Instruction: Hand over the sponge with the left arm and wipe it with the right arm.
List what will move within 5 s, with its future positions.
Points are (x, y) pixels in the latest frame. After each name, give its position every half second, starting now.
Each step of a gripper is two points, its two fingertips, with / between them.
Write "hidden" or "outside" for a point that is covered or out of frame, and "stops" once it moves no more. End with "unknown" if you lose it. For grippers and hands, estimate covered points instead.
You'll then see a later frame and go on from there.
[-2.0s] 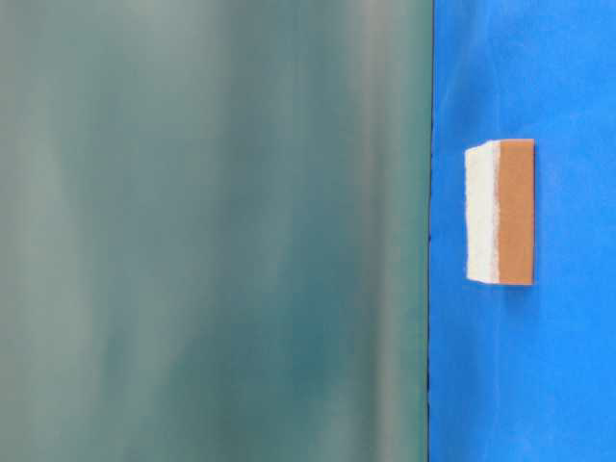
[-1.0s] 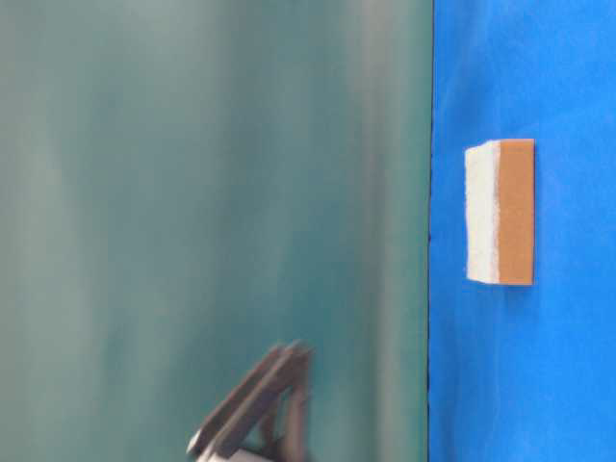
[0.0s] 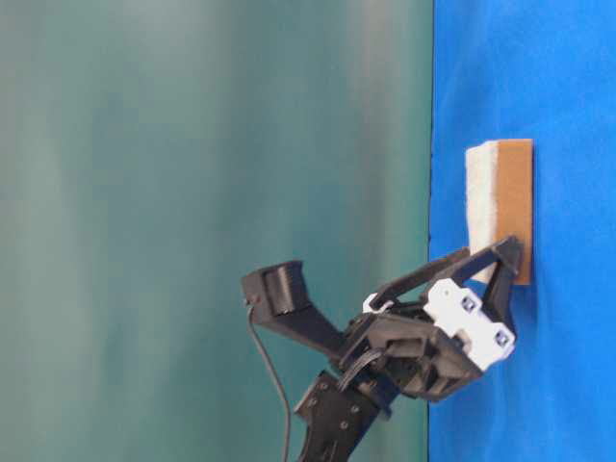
orange and white sponge: (499, 212) (498, 211) (496, 226) (431, 228) (408, 230) (409, 231) (409, 231) (422, 236) (426, 239) (409, 223) (428, 207)
left gripper: (519, 241)/(476, 250) (530, 239)/(490, 249) (511, 258)/(491, 263) (453, 270)/(441, 272) (432, 275)/(423, 276) (433, 275)/(424, 276) (433, 275)/(424, 276) (435, 278)/(426, 279) (437, 281)/(425, 278) (396, 299)/(375, 292) (353, 330)/(328, 318)
right gripper: outside outside outside outside (192, 12)/(206, 7) (241, 95)/(254, 88) (329, 188)/(340, 179) (412, 215)/(408, 206) (423, 219)/(418, 212) (405, 200)/(401, 194) (427, 182)/(421, 178)

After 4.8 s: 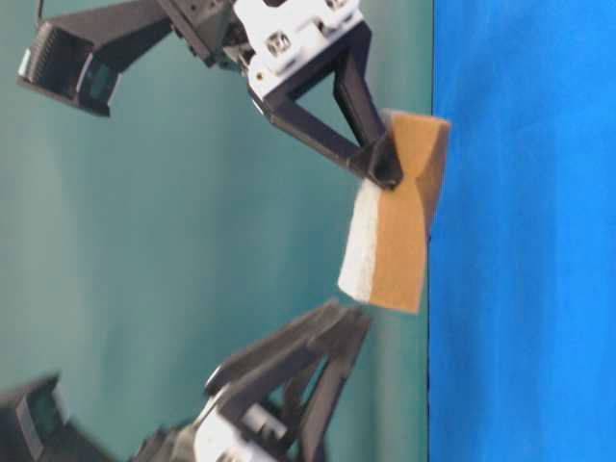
orange and white sponge: (397, 211) (473, 202) (549, 193) (580, 189) (538, 189) (538, 199) (583, 216) (577, 213) (535, 198) (555, 207) (592, 222)
left gripper: (367, 313)/(339, 303) (335, 355)/(312, 338) (303, 397)/(285, 373) (284, 423)/(269, 394) (286, 422)/(272, 393) (292, 420)/(277, 392) (293, 420)/(278, 392) (295, 420)/(279, 391) stops
right gripper: (394, 186)/(389, 181) (474, 178)/(466, 174) (554, 169)/(542, 167) (583, 168)/(570, 165) (534, 173)/(523, 169) (546, 179)/(534, 176) (597, 180)/(591, 177) (585, 177)/(580, 175) (533, 179)/(524, 175) (554, 179)/(547, 175) (593, 179)/(590, 176)

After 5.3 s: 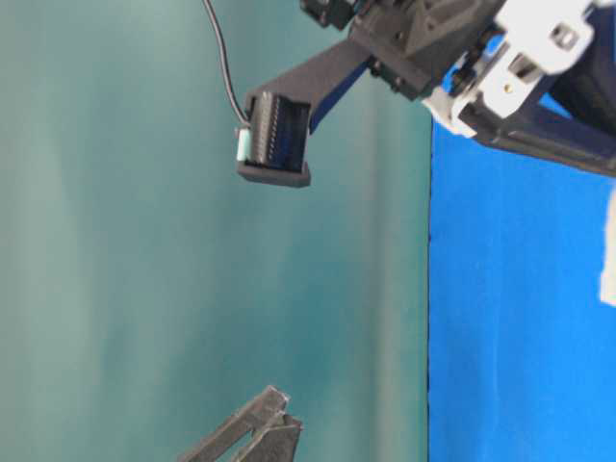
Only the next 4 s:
orange and white sponge: (613, 231) (573, 206) (567, 207) stops
left gripper: (298, 420)/(282, 391) (298, 420)/(282, 391) (298, 420)/(282, 391) (298, 420)/(282, 391) (298, 420)/(282, 391) (298, 420)/(282, 391) (283, 423)/(268, 398) (216, 440)/(203, 431) outside
right gripper: (614, 179)/(614, 176) (569, 187)/(556, 183) (563, 189)/(551, 185) (588, 190)/(539, 182) (536, 201)/(510, 193) (379, 194)/(371, 186) (327, 173)/(335, 165) (246, 129)/(256, 117) outside

